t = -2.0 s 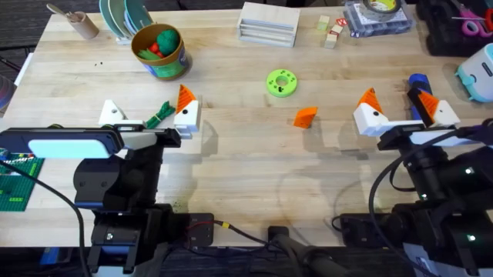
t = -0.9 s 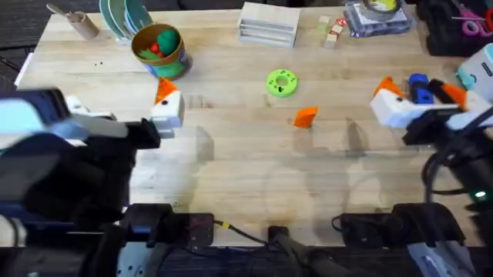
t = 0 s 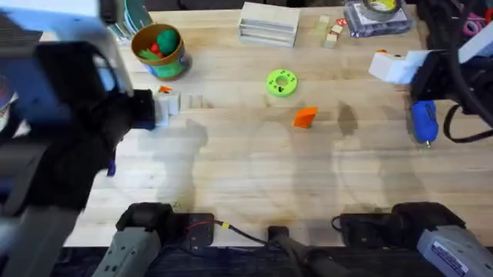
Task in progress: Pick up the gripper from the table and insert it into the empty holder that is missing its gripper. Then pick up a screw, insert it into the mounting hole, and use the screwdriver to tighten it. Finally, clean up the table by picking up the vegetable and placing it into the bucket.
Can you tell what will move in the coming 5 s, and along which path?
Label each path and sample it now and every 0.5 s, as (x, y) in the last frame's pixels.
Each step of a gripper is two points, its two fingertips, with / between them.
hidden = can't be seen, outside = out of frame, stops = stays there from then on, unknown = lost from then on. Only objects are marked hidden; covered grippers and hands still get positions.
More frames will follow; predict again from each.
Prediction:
left gripper: (80, 94)/(161, 86) (127, 104)/(159, 102) (85, 82)/(145, 74) (43, 60)/(130, 46) (40, 46)/(143, 38) (73, 38)/(180, 47) (84, 46)/(191, 59) (89, 58)/(194, 72) (93, 70)/(198, 84) (127, 85)/(206, 92) (138, 92)/(208, 96)

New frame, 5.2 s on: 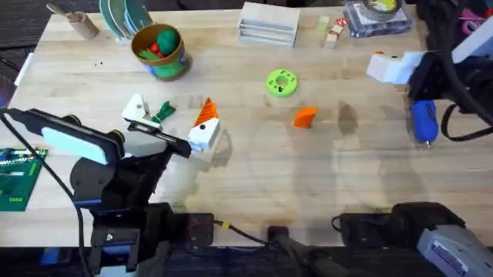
left gripper: (140, 94)/(209, 97) (163, 93)/(230, 114) (166, 93)/(231, 115) (168, 94)/(233, 116) (180, 98)/(241, 129) (190, 101)/(248, 141) (194, 103)/(250, 145) stops
right gripper: (377, 52)/(424, 51) (377, 52)/(424, 51) (377, 52)/(424, 51) (377, 52)/(424, 51) (376, 54)/(422, 52) (367, 64)/(410, 57) (326, 101)/(359, 80) (300, 122)/(326, 94) (300, 123)/(322, 100) (300, 120)/(318, 102) (302, 111)/(314, 98)

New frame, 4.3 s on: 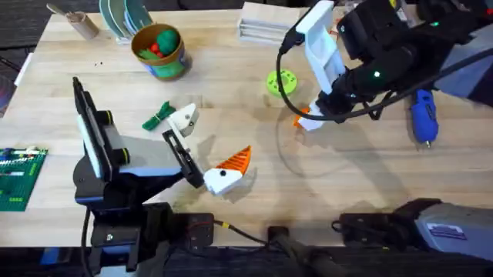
orange gripper finger: (305, 117) (305, 112) (305, 107) (310, 96) (342, 61) (293, 78) (258, 97) (239, 103) (227, 111) (212, 117) (209, 115)
right gripper: (300, 123)/(319, 103) (301, 114)/(316, 100) (303, 106)/(312, 96) (311, 92)/(316, 86) (342, 61)/(349, 53) (293, 77)/(299, 74) (260, 91)/(264, 99) (243, 95)/(249, 105) (232, 103)/(239, 115) (216, 107)/(225, 120) (213, 105)/(222, 118)

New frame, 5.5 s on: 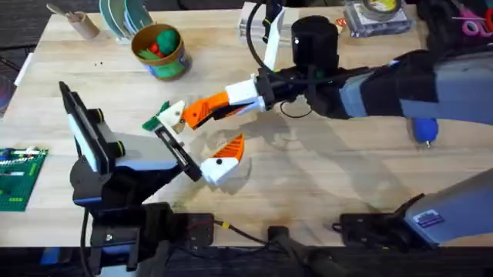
left gripper: (184, 101)/(243, 134) (184, 101)/(243, 134) (184, 101)/(243, 133) (186, 101)/(244, 135) (189, 102)/(246, 138) (192, 103)/(248, 142) (223, 111)/(250, 145) stops
right gripper: (204, 102)/(213, 116) (197, 102)/(207, 116) (191, 102)/(201, 117) (189, 103)/(200, 118) (191, 105)/(202, 119) (193, 106)/(203, 120) (198, 98)/(216, 110) (239, 28)/(257, 47) (255, 15)/(276, 31) (295, 7)/(318, 16) (321, 23)/(341, 18)

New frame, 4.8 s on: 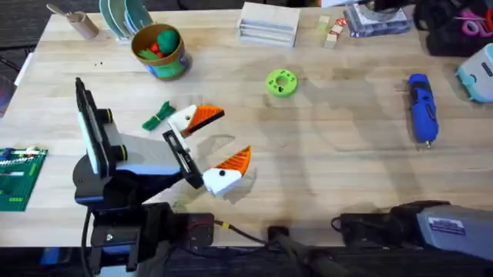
right gripper: (320, 3)/(343, 8) (322, 52)/(338, 32) (303, 58)/(320, 42) (286, 80)/(303, 62) (274, 94)/(291, 76) (273, 96)/(288, 79) (274, 95)/(285, 82) (278, 92)/(283, 87) (279, 92)/(282, 88) stops

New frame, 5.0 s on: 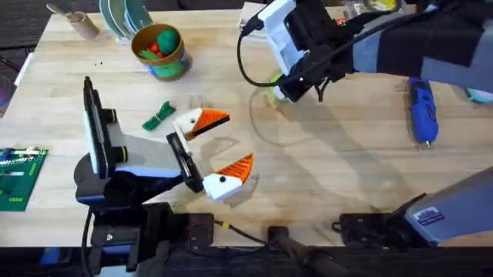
right gripper: (282, 93)/(285, 89) (283, 81)/(286, 77) (261, 74)/(264, 70) (215, 92)/(218, 88) (195, 112)/(198, 108) (193, 117)/(197, 113) (192, 120)/(196, 117) (192, 122)/(195, 119) (192, 123)/(195, 119) (190, 125)/(195, 117) (187, 135)/(199, 108)

